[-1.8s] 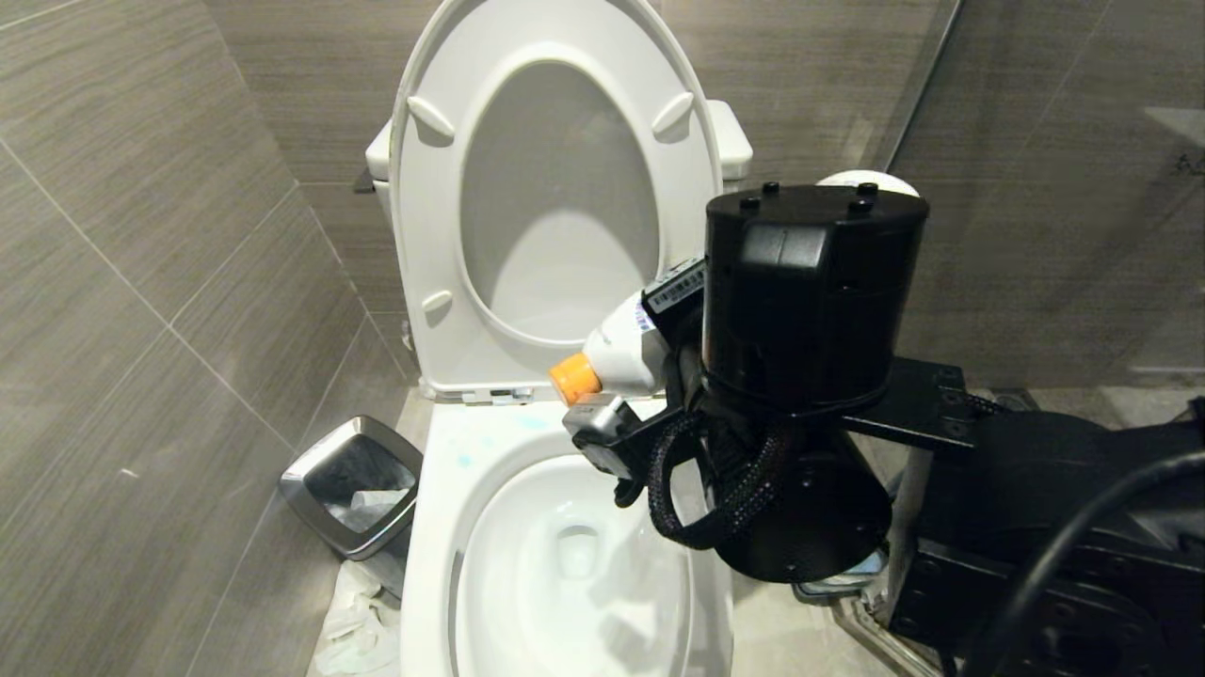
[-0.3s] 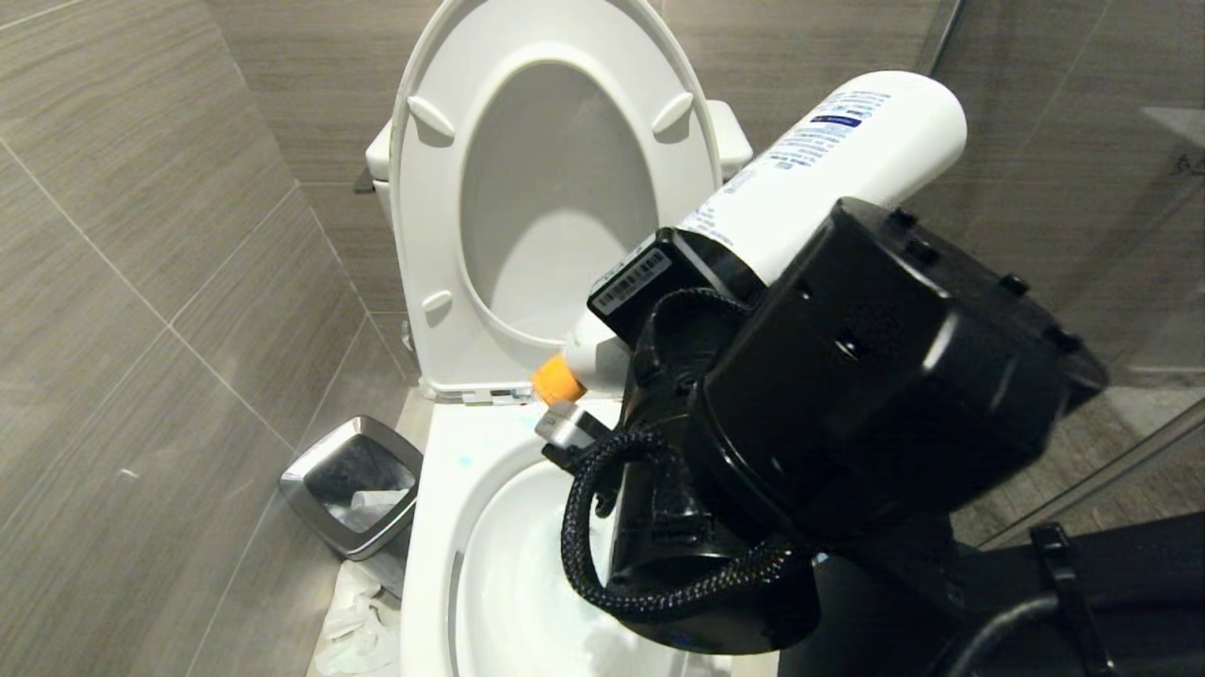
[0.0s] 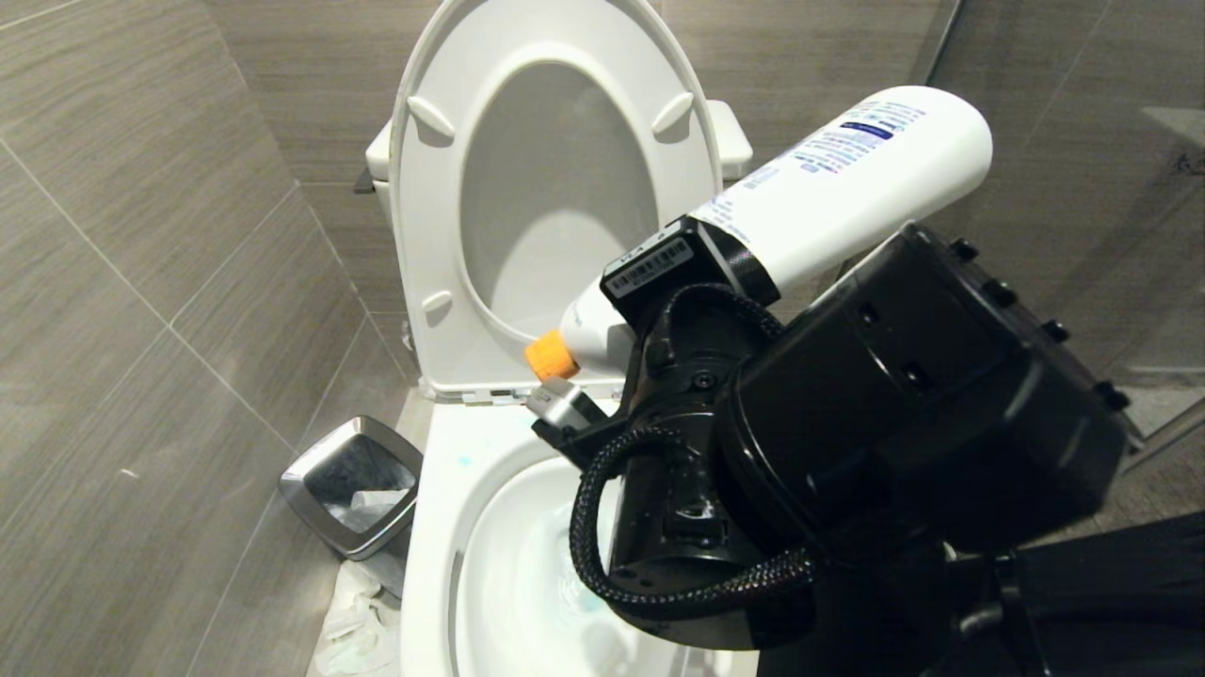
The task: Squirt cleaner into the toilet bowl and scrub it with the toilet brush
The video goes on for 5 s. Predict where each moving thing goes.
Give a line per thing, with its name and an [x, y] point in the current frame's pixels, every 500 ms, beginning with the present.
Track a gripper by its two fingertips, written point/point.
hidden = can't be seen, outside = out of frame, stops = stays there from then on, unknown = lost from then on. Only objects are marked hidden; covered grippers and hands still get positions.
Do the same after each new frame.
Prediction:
white cleaner bottle with orange cap: [776, 222] [769, 229] [776, 226] [779, 219] [751, 200] [764, 230] [795, 275] [816, 259] [866, 233] [947, 136] [1003, 53]
robot's right gripper: [722, 282]/[686, 225] [714, 286]/[681, 229] [722, 280]/[690, 226] [728, 273]/[698, 220] [700, 252]/[671, 197] [707, 268]/[680, 213] [735, 311]/[719, 248] [755, 294]/[744, 231] [795, 270]/[792, 207] [867, 145]/[908, 65] [950, 48]/outside

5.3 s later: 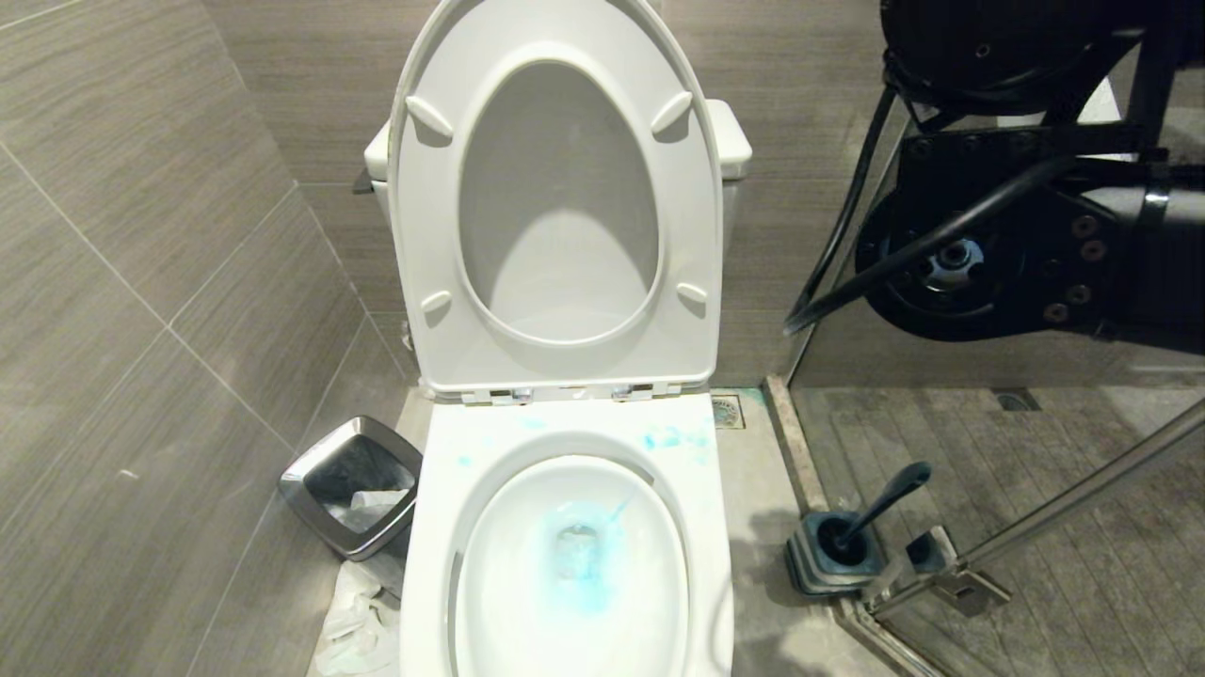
white cleaner bottle with orange cap: [1045, 19] [1116, 13] [1154, 12] [1094, 41] [1002, 96] [958, 151] [944, 209] [929, 268] [899, 318] [880, 344] [854, 366]
robot's right gripper: [987, 50]/outside [1038, 27]/outside outside [1009, 4]/outside [995, 19]/[1052, 24] [949, 131]/[999, 133] [923, 188]/[971, 189] [899, 258]/[943, 258] [878, 309]/[919, 308] [865, 332]/[904, 331] [834, 363]/[868, 361]

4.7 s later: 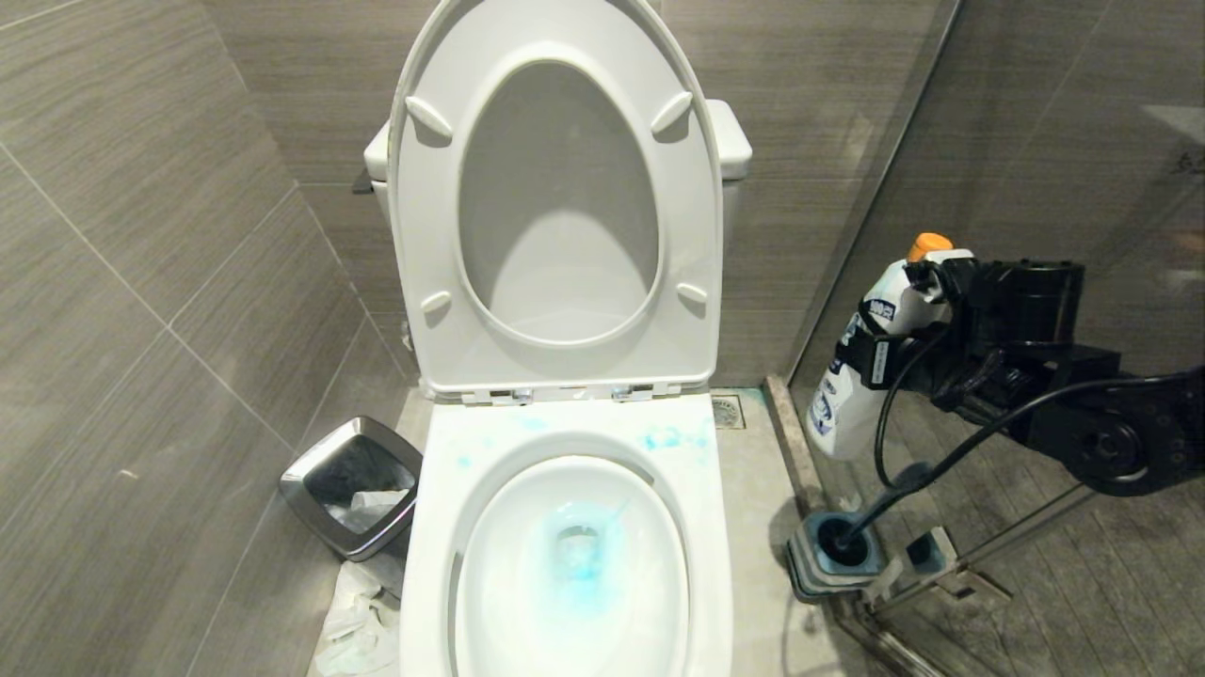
white cleaner bottle with orange cap: [874, 352] [844, 373] [824, 380] [818, 362] [810, 342] [801, 327] [795, 309] [795, 295] [798, 286] stops
robot's right gripper: [855, 341]/[892, 340] [824, 369]/[858, 367] [808, 369]/[840, 366] [802, 362]/[834, 356] [795, 336]/[826, 331] [778, 317]/[809, 313] [772, 291]/[803, 288] [769, 283]/[800, 280] [774, 266]/[806, 263] stops

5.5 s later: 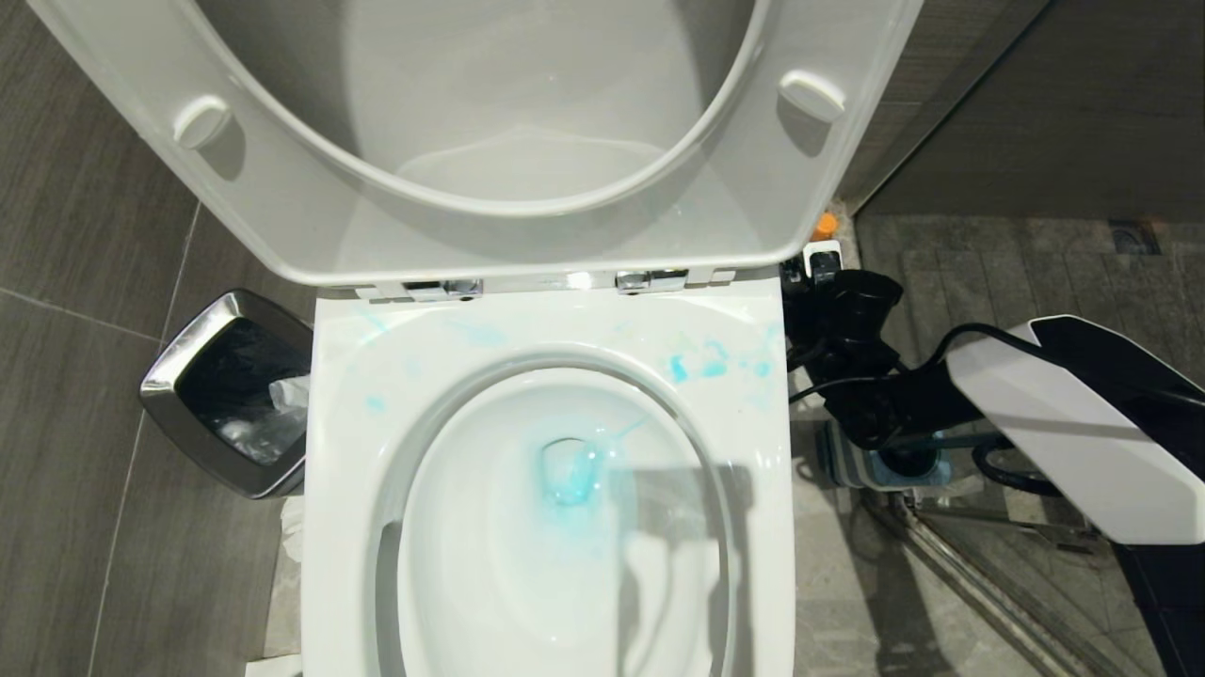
white cleaner bottle with orange cap: [793, 308] [785, 325] [785, 325] [785, 322] [785, 317] [785, 318] [780, 327] [775, 326] [770, 331] [767, 333] [762, 343]
robot's right gripper: [767, 285]/[798, 283] [763, 302]/[792, 301] [763, 303]/[792, 301] [763, 298]/[793, 297] [764, 293]/[793, 291] [762, 294]/[792, 292] [759, 303]/[788, 302] [752, 301]/[780, 300] [746, 305]/[775, 304] [746, 299]/[774, 298] [744, 319]/[772, 317]

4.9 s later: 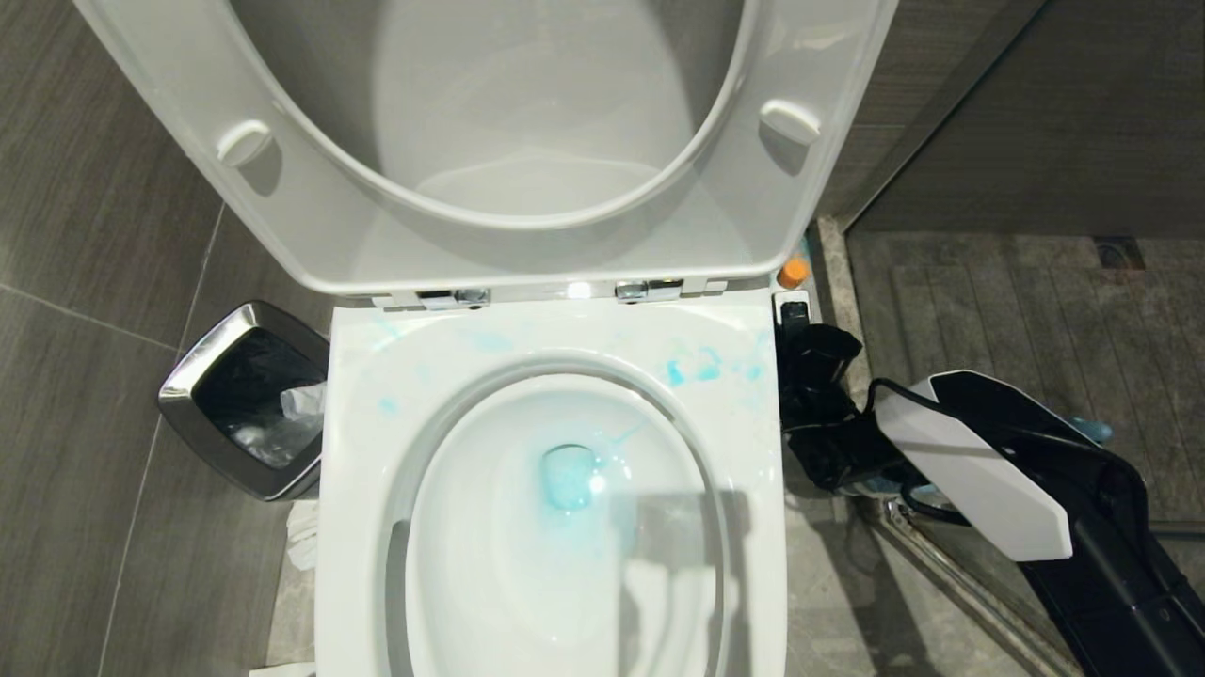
robot's right gripper: [744, 316]/[773, 314] [744, 322]/[772, 320] [743, 327]/[771, 325] [743, 331]/[771, 328] [736, 335]/[779, 331] [732, 333]/[790, 327] [749, 357]/[819, 347] [814, 336]/[907, 322] [916, 290]/[1041, 273] [1022, 338]/[1153, 305] [1129, 371]/[1149, 366]

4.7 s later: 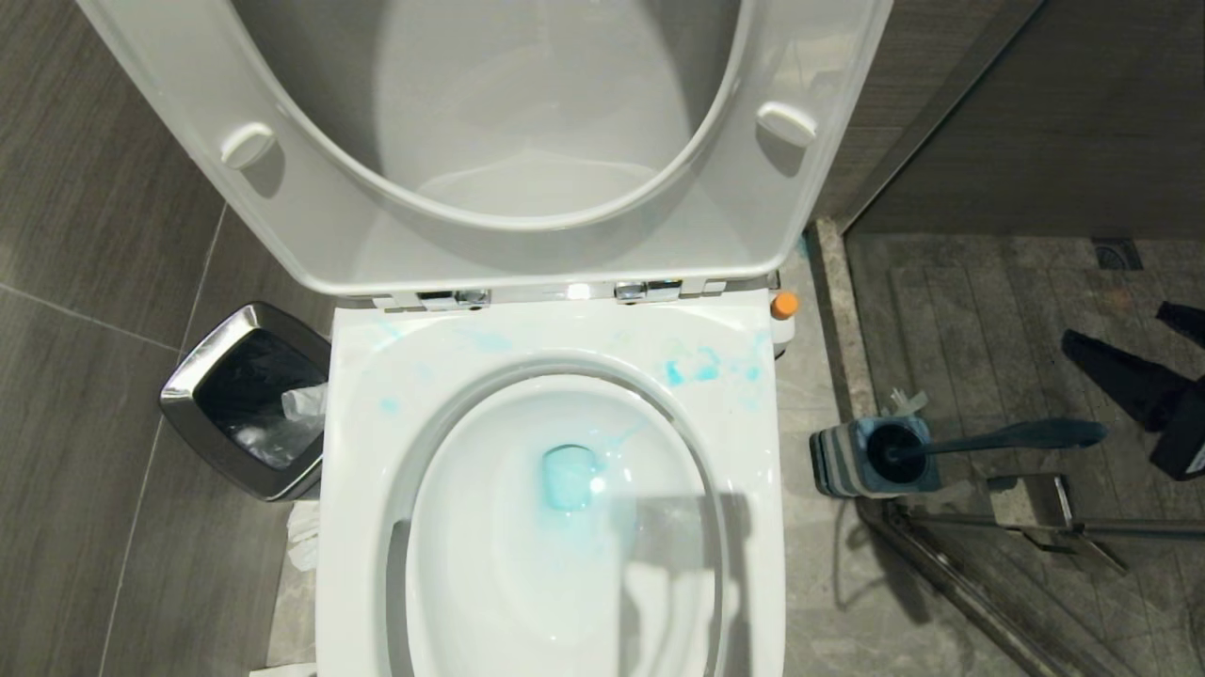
robot's right gripper: [1066, 338]/[1165, 313] [1124, 410]/[1127, 409] [1069, 534]/[1071, 533] [1059, 650]/[1060, 649] [1030, 640]/[1031, 639] [1027, 640]/[1075, 605] [998, 583]/[1070, 534] [973, 557]/[1046, 501] [962, 530]/[1038, 473] [938, 493]/[1023, 447] [923, 473]/[1022, 442]

